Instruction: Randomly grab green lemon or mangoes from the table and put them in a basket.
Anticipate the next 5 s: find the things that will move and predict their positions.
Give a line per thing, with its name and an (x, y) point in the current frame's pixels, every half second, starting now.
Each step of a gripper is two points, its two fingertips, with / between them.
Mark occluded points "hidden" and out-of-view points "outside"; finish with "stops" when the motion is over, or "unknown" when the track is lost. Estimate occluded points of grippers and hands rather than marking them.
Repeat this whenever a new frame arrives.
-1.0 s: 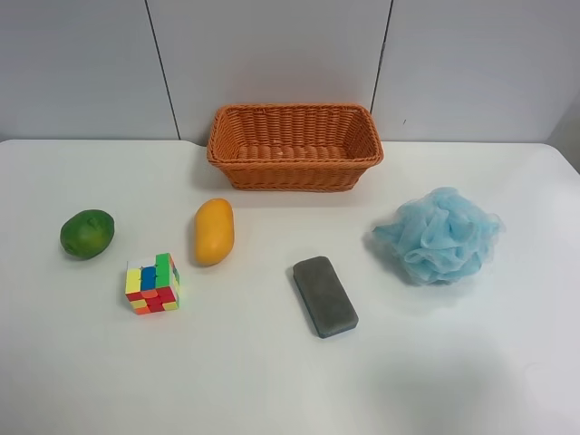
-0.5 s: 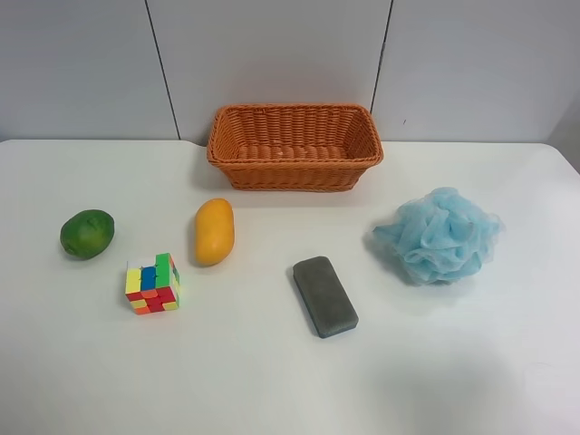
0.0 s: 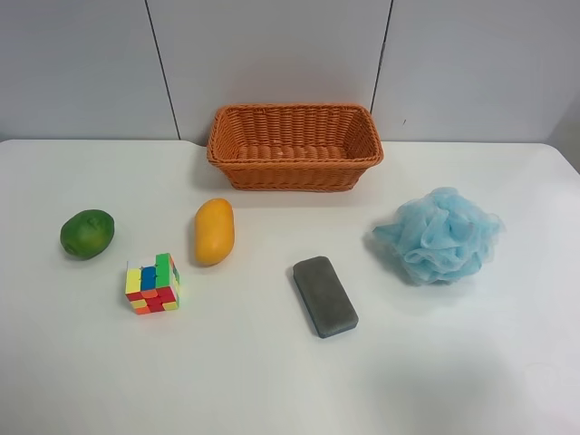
yellow mango: (214, 232) (214, 232) (214, 232) (214, 232) (214, 232) (214, 231) (214, 229) (214, 227) (223, 141) (234, 44) (285, 77)
black robot gripper: outside outside outside (227, 215)/(163, 210) (234, 228)/(173, 224) (238, 239)/(181, 234) (232, 237)/(188, 233) (227, 235)/(195, 232) (237, 150)/(203, 147) (248, 53)/(211, 50) (299, 88)/(265, 83)

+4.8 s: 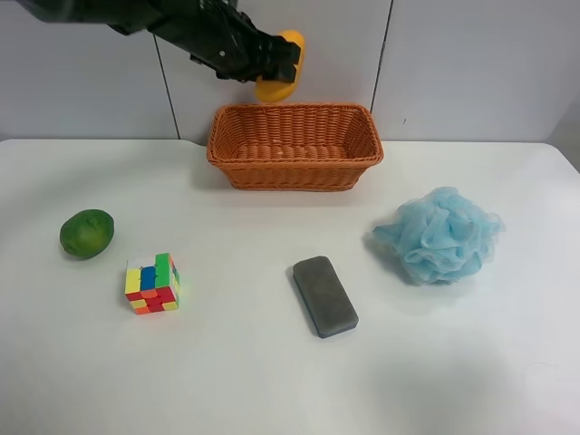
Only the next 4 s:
yellow mango: (280, 66) (296, 100) (294, 132) (278, 147) stops
black robot gripper: (294, 77)/(259, 73) (309, 110)/(276, 105) (322, 126)/(276, 120) (314, 88)/(253, 77) (197, 12)/(127, 5) outside outside outside outside

